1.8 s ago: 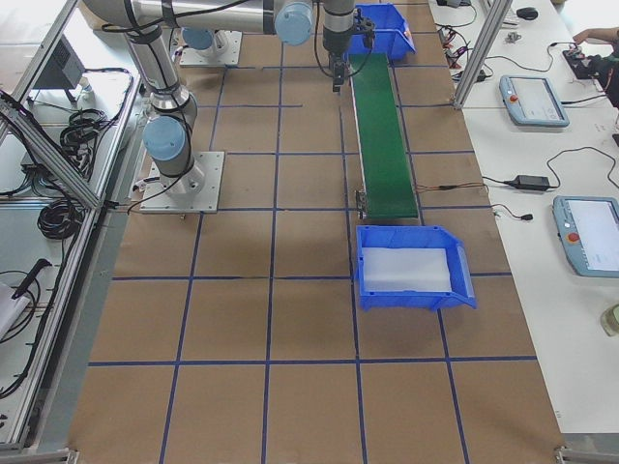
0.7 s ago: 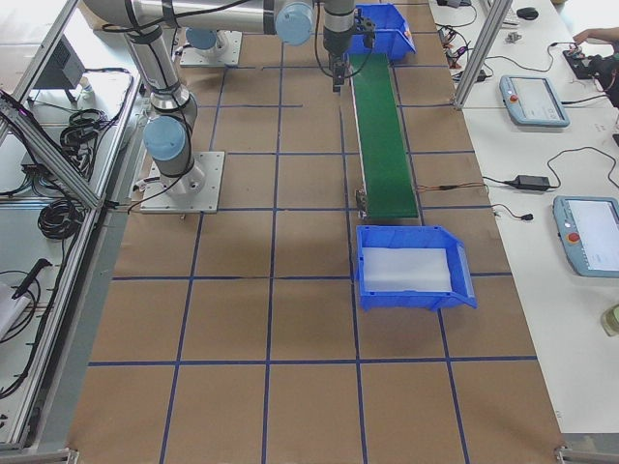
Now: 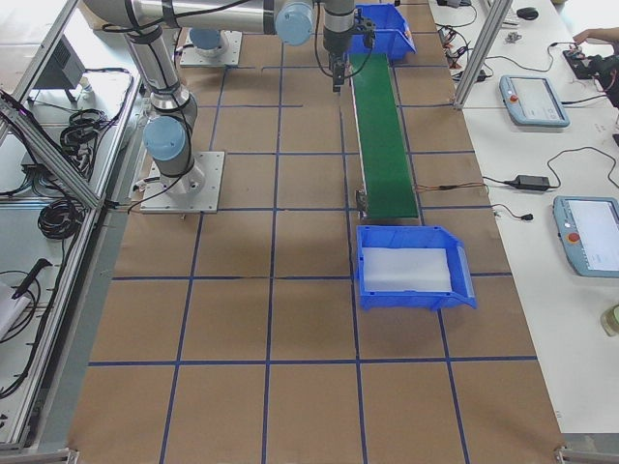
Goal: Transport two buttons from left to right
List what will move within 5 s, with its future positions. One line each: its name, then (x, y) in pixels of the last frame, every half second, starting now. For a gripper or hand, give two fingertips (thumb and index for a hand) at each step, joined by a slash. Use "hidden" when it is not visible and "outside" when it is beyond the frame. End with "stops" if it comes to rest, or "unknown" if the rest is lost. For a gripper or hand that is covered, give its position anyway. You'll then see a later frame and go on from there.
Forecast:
yellow-capped push button: hidden hidden hidden hidden hidden hidden hidden hidden hidden (393, 12) (388, 33)
right gripper: outside outside outside (410, 26)/(409, 22) (413, 31)/(412, 27) (413, 37)/(412, 32) (410, 39)/(409, 35) (407, 32)/(405, 28) (402, 18)/(400, 14) (397, 13)/(395, 9) (393, 34)/(391, 30)

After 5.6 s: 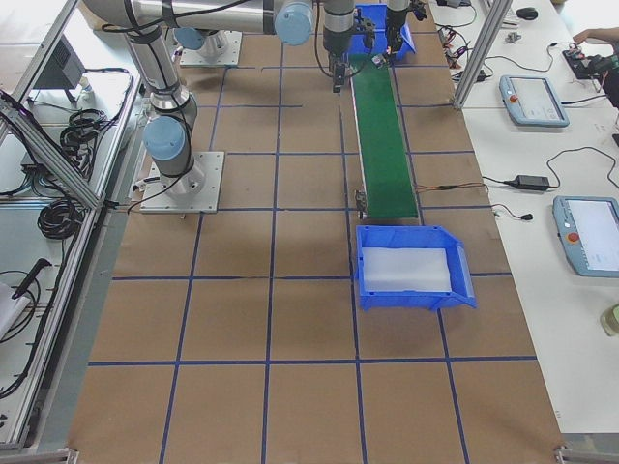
yellow-capped push button: (382, 60) (378, 62) (376, 65) (377, 67) (379, 70) (380, 73) (381, 75) (381, 78) (381, 80) stops
right gripper: (388, 61)/(386, 56) (384, 63)/(382, 58) (383, 59)/(381, 54) (388, 44)/(386, 39) (393, 28)/(391, 24) (397, 18)/(395, 14) (396, 25)/(394, 22) (393, 30)/(392, 26) (389, 32)/(389, 28) (388, 28)/(389, 24) (389, 23)/(390, 19)

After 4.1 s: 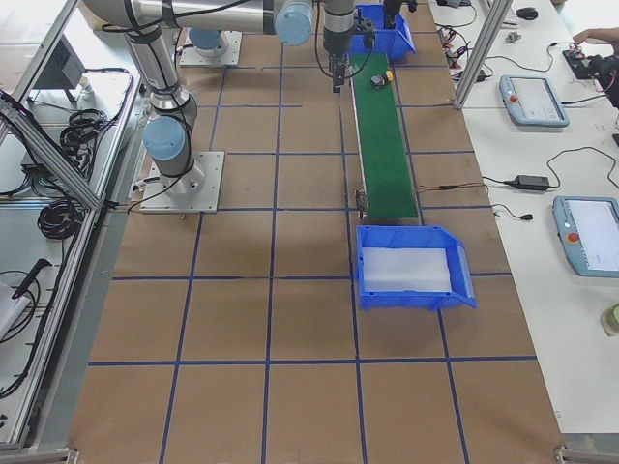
yellow-capped push button: (381, 80) (382, 82) (382, 84) (382, 86) (382, 89) (383, 90) (383, 92) (384, 94) (385, 97) stops
red-capped push button: hidden hidden (383, 19) (381, 2) hidden hidden (376, 37) (374, 52) (372, 67) hidden hidden
left gripper: (337, 93)/(339, 89) (337, 93)/(339, 89) (337, 93)/(339, 89) (337, 93)/(339, 89) (337, 93)/(339, 89) (337, 93)/(339, 89) (337, 93)/(339, 89) (342, 96)/(344, 92) (348, 99)/(350, 94) (356, 101)/(357, 96) (367, 103)/(367, 97)
right gripper: (388, 32)/(389, 28) (388, 27)/(389, 23) (389, 21)/(390, 18) (386, 4)/(387, 1) outside outside (383, 39)/(384, 34) (382, 44)/(383, 39) (381, 50)/(382, 44) outside outside

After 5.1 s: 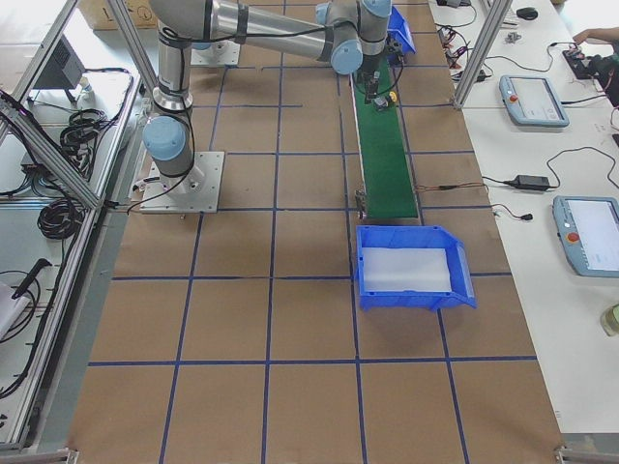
yellow-capped push button: (385, 102) (385, 104) (386, 107) (386, 109) (386, 110) (386, 112) (389, 113) (393, 145) (397, 184) (400, 223) (400, 240)
left gripper: (368, 103)/(368, 98) (378, 106)/(376, 100) (387, 109)/(384, 103) (390, 111)/(386, 105) (390, 113)/(387, 106) (391, 114)/(388, 108) (395, 115)/(391, 109) (399, 147)/(395, 141) (402, 186)/(399, 180) (406, 226)/(402, 219) (406, 242)/(402, 236)
human hand: (579, 43)/(574, 44) (579, 43)/(574, 44) (579, 43)/(574, 44) (579, 43)/(574, 44) (579, 43)/(574, 44) (579, 43)/(574, 44) (579, 43)/(574, 44) (576, 37)/(572, 37) (572, 30)/(568, 27) (568, 22)/(565, 17) (553, 21)/(547, 16)

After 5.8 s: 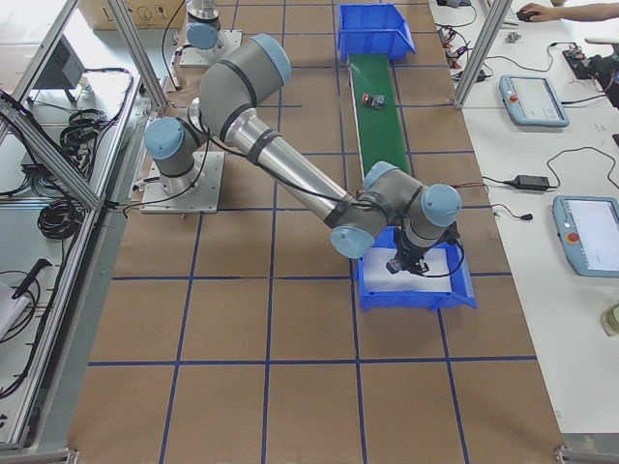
red-capped push button: (372, 101) (373, 103) (373, 105) (373, 106) hidden hidden hidden hidden (375, 120) (376, 123) (377, 126)
left gripper: (406, 268)/(402, 261) (406, 272)/(401, 264) (405, 275)/(400, 266) (409, 269)/(403, 259) (416, 250)/(410, 240) (424, 232)/(417, 222) (424, 201)/(419, 191) (411, 156)/(409, 149) (394, 139)/(397, 133) (390, 133)/(393, 126) (390, 131)/(392, 125)
human hand: (529, 20)/(518, 14) (529, 20)/(519, 14) (529, 20)/(519, 14) (529, 20)/(519, 14) outside outside outside (529, 20)/(518, 14) (529, 20)/(518, 14) (529, 20)/(518, 14) (551, 24)/(544, 18)

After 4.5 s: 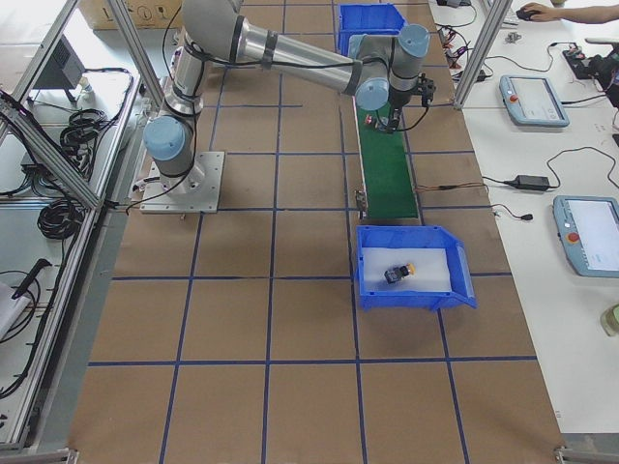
red-capped push button: (376, 123) (377, 126) (377, 128) (378, 130) (382, 135) (386, 140) (392, 177) (401, 207) (411, 228) (421, 249) (424, 257)
left gripper: (390, 132)/(393, 126) (390, 131)/(392, 125) (389, 132)/(391, 125) (385, 137)/(387, 129) (389, 141)/(391, 134) (393, 146)/(395, 139) (402, 182)/(403, 175) (412, 212)/(412, 204) (422, 232)/(421, 224) (433, 252)/(430, 244) (436, 260)/(433, 252)
human hand: (529, 20)/(518, 14) (551, 24)/(545, 18) (570, 30)/(565, 26) (578, 41)/(574, 43) (579, 43)/(574, 44) (579, 43)/(574, 44) (579, 43)/(574, 44) outside outside outside outside

